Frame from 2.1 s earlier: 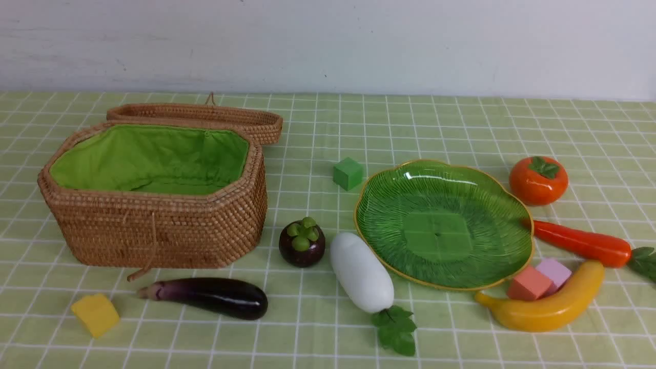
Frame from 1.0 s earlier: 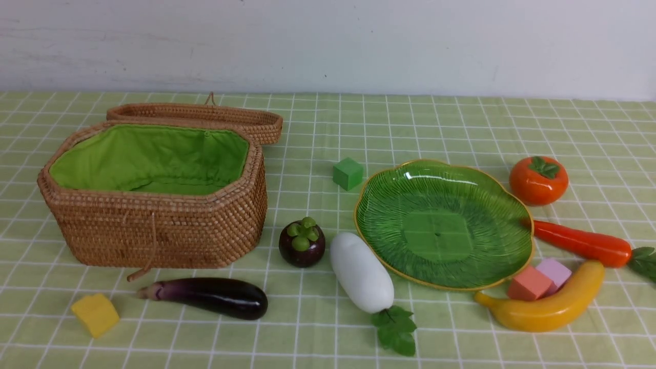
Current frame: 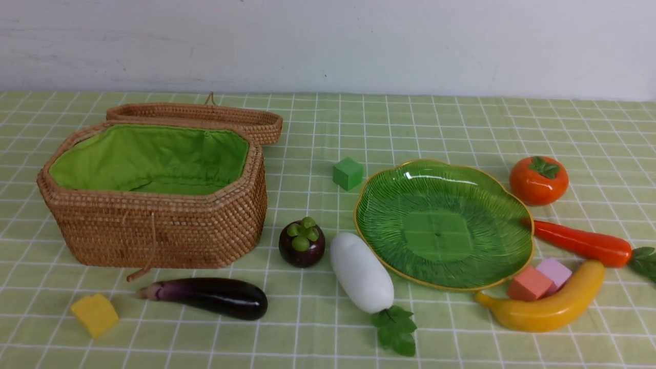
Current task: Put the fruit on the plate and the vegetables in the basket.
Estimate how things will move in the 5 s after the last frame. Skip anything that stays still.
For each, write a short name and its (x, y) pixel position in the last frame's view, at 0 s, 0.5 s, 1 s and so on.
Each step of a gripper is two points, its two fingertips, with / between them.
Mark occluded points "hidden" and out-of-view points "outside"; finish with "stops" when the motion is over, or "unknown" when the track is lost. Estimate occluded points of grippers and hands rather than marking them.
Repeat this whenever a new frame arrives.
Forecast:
purple eggplant: (206, 296) (206, 296) (206, 296) (206, 296) (206, 296) (207, 295) (207, 294) (204, 293) (202, 292) (188, 233) (161, 143)
robot's left gripper: outside (77, 343)/(77, 343) (135, 342)/(135, 342) (169, 307)/(169, 308) (234, 273)/(243, 326) (242, 283)/(240, 317) (243, 284)/(243, 320) (234, 296)/(234, 344) (228, 310)/(231, 344) (220, 197)/(237, 234) (183, 91)/(198, 127)

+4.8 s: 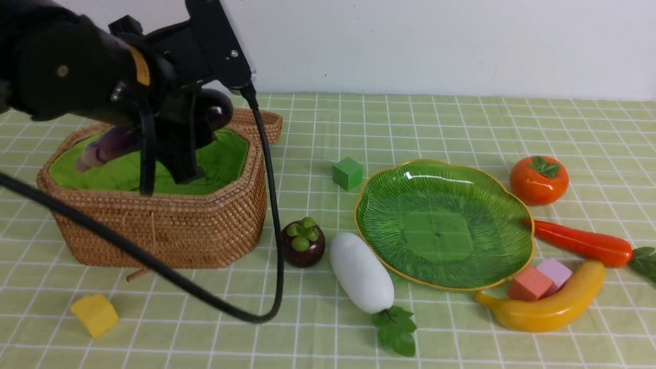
purple eggplant: (158, 129) (169, 170) (174, 192) hidden hidden hidden hidden hidden (174, 192) (174, 192) hidden
dark purple mangosteen: (302, 243) (302, 243) (302, 243) (302, 243) (302, 243) (302, 243) (302, 243) (303, 241) (297, 236) (374, 195) (421, 208)
robot's left gripper: (188, 98)/(205, 136) (149, 103)/(169, 134) (150, 95)/(183, 135) (259, 178)/(259, 178) (319, 250)/(345, 270) (301, 197)/(317, 240) (304, 210)/(312, 249) (314, 223)/(320, 261) (309, 219)/(318, 255) (359, 170)/(378, 204) (424, 185)/(455, 208)

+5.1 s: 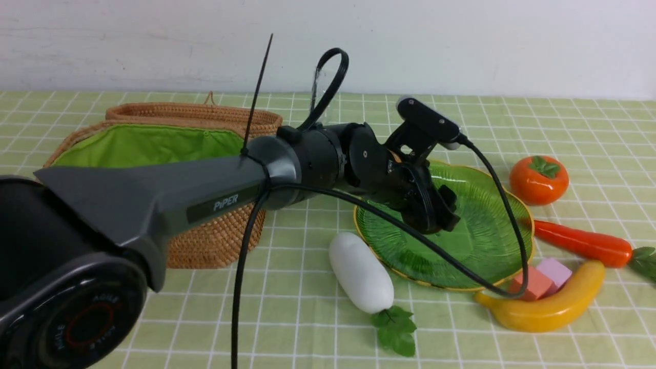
dark purple mangosteen: (426, 211) (444, 245) stops
white radish with green leaves: (368, 284) (368, 284) (368, 284) (368, 283) (370, 280) (359, 272) (332, 264) (328, 261) (329, 261) (325, 260) (309, 227)
robot's left gripper: (424, 188)/(454, 211) (429, 155)/(469, 182) (387, 232)/(390, 233) (337, 287)/(393, 292) (350, 291)/(404, 293) (337, 275)/(386, 278) (311, 274)/(343, 281) (296, 270)/(347, 287) (308, 243)/(356, 260) (306, 256)/(342, 270) (290, 218)/(330, 233)

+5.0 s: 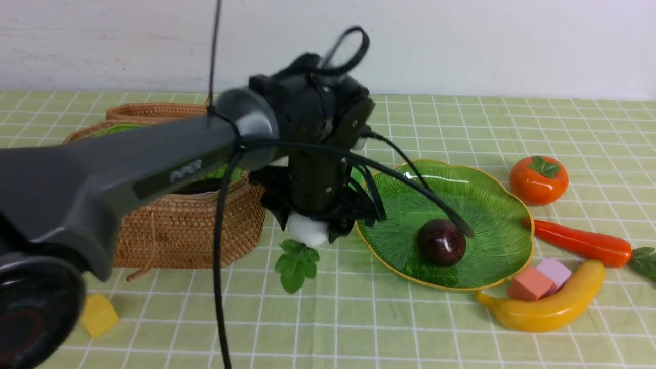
white radish with green leaves: (309, 227) (220, 97) (169, 110) (150, 138) (155, 163) (157, 172) stops
robot's left gripper: (290, 218)/(330, 233) (199, 80)/(245, 104) (123, 110)/(163, 128) (124, 121)/(170, 143) (133, 74)/(156, 77) (85, 107)/(85, 107) (128, 350)/(128, 350) outside (124, 318)/(124, 318) (130, 343)/(130, 343) (130, 343)/(130, 343)
robot's right gripper: outside outside outside outside outside outside (610, 247)/(626, 241) (612, 272)/(633, 279) (555, 276)/(589, 293) (552, 276)/(586, 294) (565, 280)/(601, 297)

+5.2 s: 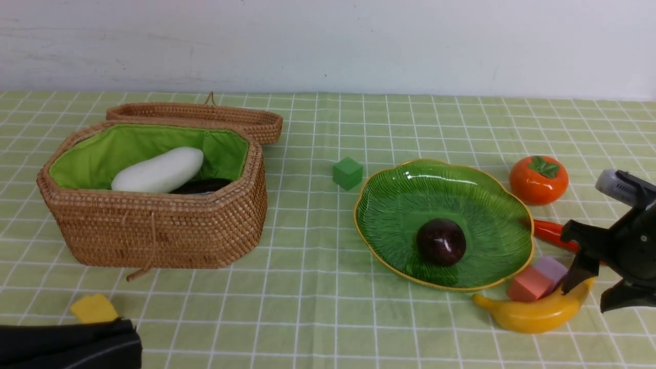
yellow banana: (544, 306) (556, 315) (576, 330) (545, 279) (515, 228) (483, 221) (469, 229) stops
robot's left gripper: (130, 343)/(130, 343) (132, 353)/(132, 355) (132, 356)/(133, 358) (115, 291)/(116, 294) (42, 156)/(44, 158) (44, 159)/(47, 162) (79, 211)/(82, 215) (120, 308)/(123, 315) (125, 326)/(128, 332) stops
robot's right gripper: (562, 286)/(598, 303) (554, 304)/(591, 318) (565, 315)/(593, 323) (571, 198)/(599, 200) (492, 192)/(513, 187) (481, 206)/(509, 199) (514, 178)/(542, 172) (612, 158)/(613, 158) outside (623, 242)/outside (605, 260)/(628, 231)

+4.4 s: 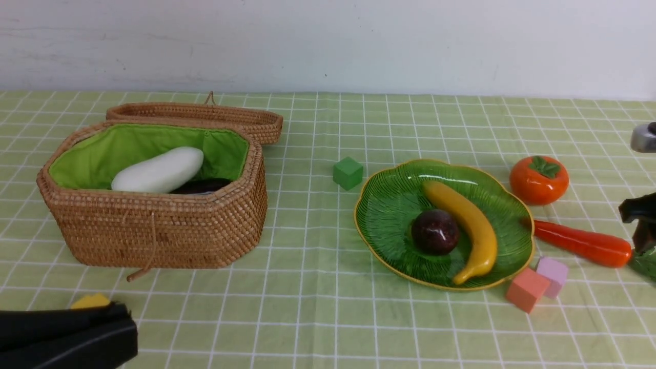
orange carrot with green leaves: (594, 246) (594, 246) (594, 245) (580, 230) (555, 205) (452, 165) (233, 104) (172, 103) (153, 160) hidden hidden
robot's left gripper: (125, 327)/(128, 334) (126, 327)/(129, 334) (125, 326)/(129, 335) (130, 345)/(133, 354) (132, 360)/outside (75, 279)/(78, 282) (9, 201)/(10, 202) outside outside (4, 232)/(6, 233) (85, 296)/(87, 298)
robot's right gripper: (636, 246)/outside (609, 262)/(635, 235) (584, 259)/(604, 234) (578, 260)/(594, 246) (608, 217)/(631, 206) (388, 189)/(414, 177) (182, 112)/(214, 98) (152, 115)/(180, 98) (153, 144)/(193, 114) (274, 121)/(285, 112) (492, 94)/(492, 94)

